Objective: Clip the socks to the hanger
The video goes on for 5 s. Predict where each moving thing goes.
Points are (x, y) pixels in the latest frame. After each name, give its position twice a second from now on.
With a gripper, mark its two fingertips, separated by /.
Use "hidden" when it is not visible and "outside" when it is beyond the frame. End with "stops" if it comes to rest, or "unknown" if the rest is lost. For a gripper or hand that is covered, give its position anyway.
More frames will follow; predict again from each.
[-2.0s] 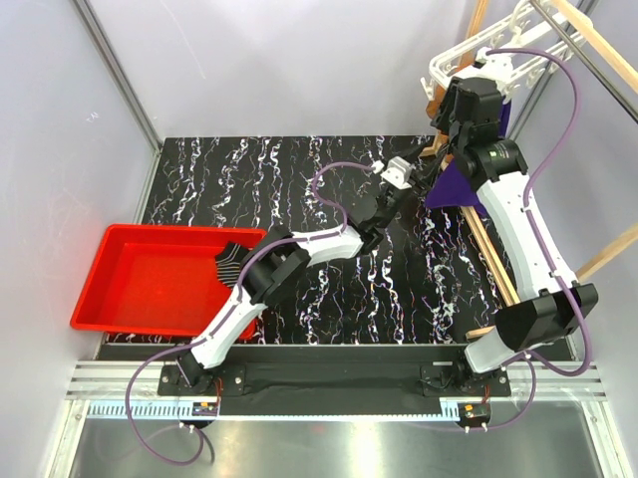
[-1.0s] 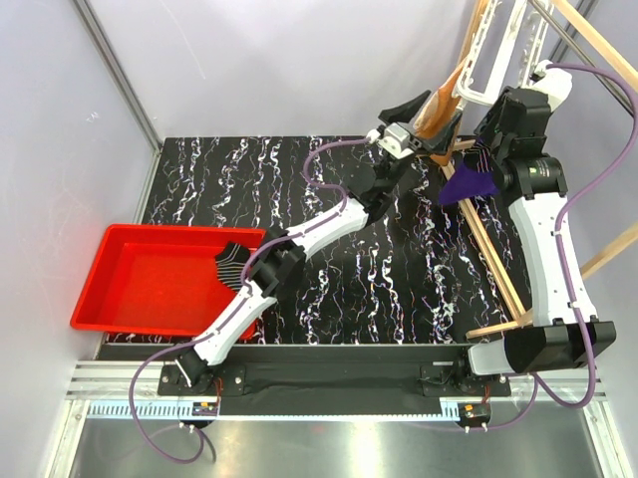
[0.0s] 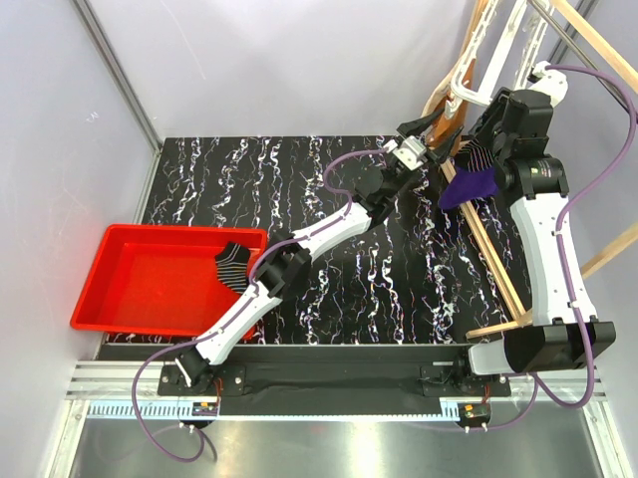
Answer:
orange-brown sock: (454, 110) (464, 104) (463, 105) (465, 103) (463, 103) (460, 105) (464, 104) (463, 99) stops
robot's left gripper: (442, 109)/(460, 124) (441, 106)/(452, 114) (443, 109)/(448, 112) (441, 119)/(445, 122) (441, 116)/(445, 120) (440, 118)/(444, 121) (427, 117)/(442, 130) (354, 154)/(373, 163) (241, 231)/(271, 228) (209, 265)/(244, 254) (214, 261)/(239, 245)
robot's right gripper: (483, 119)/(500, 127) (476, 119)/(492, 127) (461, 116)/(481, 124) (436, 111)/(458, 115) (436, 108)/(457, 112) (440, 103)/(454, 105) (449, 103)/(449, 103) (449, 105)/(449, 105) stops

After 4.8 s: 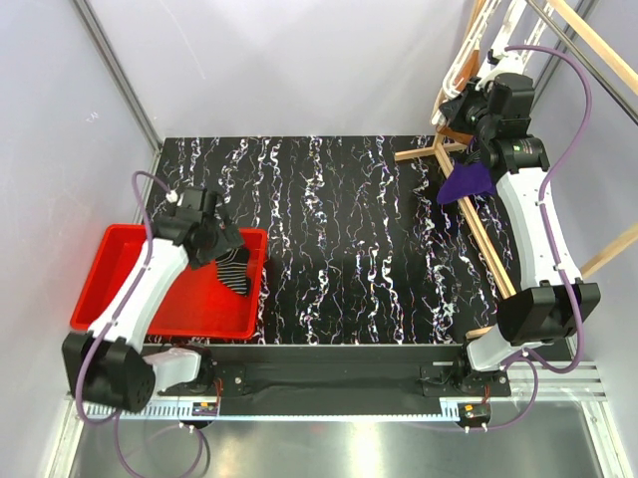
black sock with white stripes: (232, 267) (233, 268) (233, 268) (224, 259) (207, 239) (283, 182) (349, 143) (398, 148) (412, 142) (419, 147) (421, 143)
robot's left gripper: (209, 261)/(239, 246) (219, 265)/(236, 253) (222, 277)/(238, 266) (226, 273)/(226, 272) (204, 244)/(204, 244) (268, 177)/(268, 177) (344, 142)/(344, 142) (389, 150)/(389, 150) (404, 145)/(404, 145) (410, 149)/(410, 149) (410, 144)/(410, 144)

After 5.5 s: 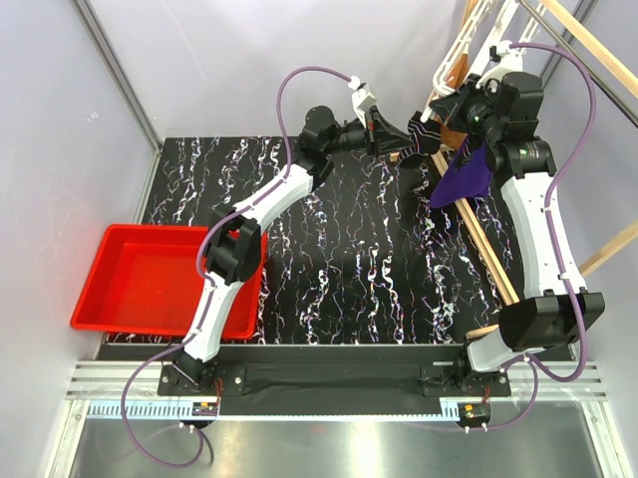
black sock with white stripes: (422, 138) (423, 133) (424, 133) (429, 129) (434, 125) (445, 125) (470, 129) (495, 133) (504, 145) (487, 148) (470, 154)
white clip hanger: (490, 44) (490, 44) (493, 42) (493, 45) (493, 48) (504, 51) (529, 51) (555, 50) (564, 54) (546, 56) (530, 64)
purple sock: (468, 170) (468, 170) (469, 169) (472, 165) (475, 161) (484, 158) (496, 155) (509, 151) (523, 151) (518, 155) (506, 162)
orange-brown sock: (455, 104) (455, 104) (460, 102) (459, 101) (457, 100) (469, 102) (494, 108) (520, 115) (544, 112) (512, 107) (475, 111)
black sock with white stripes: (469, 150) (467, 150) (470, 150) (468, 149) (466, 148) (471, 145) (485, 141) (499, 138) (507, 147) (505, 156) (513, 168)
wooden rack: (530, 163) (530, 163) (530, 163) (530, 163) (530, 163) (532, 163) (534, 163) (538, 162) (548, 162) stops
robot's left gripper: (412, 140)/(412, 140) (413, 137)/(413, 137) (414, 131)/(418, 141) (399, 136)/(408, 153) (363, 125)/(377, 140) (291, 140)/(311, 145) (288, 139)/(307, 142) (294, 141)/(310, 144) (296, 142)/(311, 144) (292, 157)/(310, 155) (272, 198)/(291, 197)
robot's right gripper: (435, 105)/(435, 105) (435, 106)/(435, 106) (424, 112)/(439, 115) (418, 113)/(443, 118) (370, 132)/(391, 130) (367, 157)/(367, 157) (436, 172)/(436, 172) (455, 176)/(455, 176) (462, 182)/(462, 182) (409, 189)/(429, 196) (378, 199)/(407, 206)

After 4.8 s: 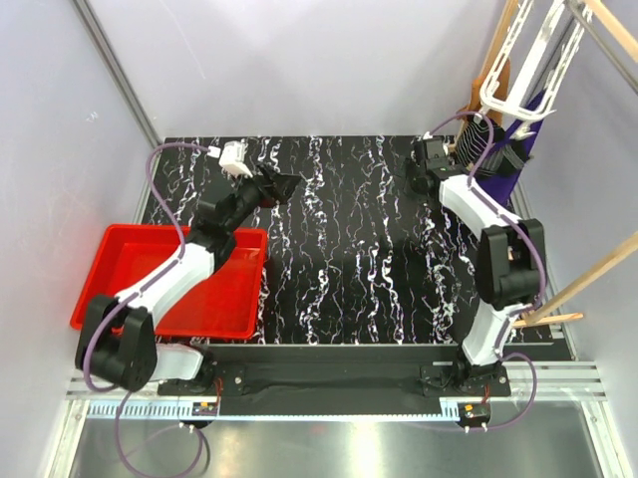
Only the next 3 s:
black sock with white stripes: (477, 144) (463, 164) (461, 156) (450, 142) (446, 137) (437, 138) (442, 141)
white clip hanger: (533, 55) (526, 76) (536, 76) stops
purple sock: (508, 159) (503, 164) (513, 178) (509, 178) (497, 185) stops
orange-brown sock: (488, 105) (459, 117) (487, 127) (484, 131) (496, 127) (493, 122) (488, 124)
black sock with white stripes: (509, 158) (516, 179) (510, 178) (487, 173) (466, 167) (474, 165) (469, 167)
robot's left gripper: (282, 179)/(301, 177) (261, 215)/(282, 215) (263, 229)/(285, 226) (263, 228)/(285, 225) (267, 241)/(289, 240) (269, 253)/(280, 258) (269, 258)/(279, 263)
robot's right gripper: (392, 195)/(420, 203) (365, 208)/(395, 212) (373, 202)/(403, 206) (364, 205)/(392, 202) (344, 251)/(370, 243) (388, 262)/(410, 269) (404, 262)/(420, 276)

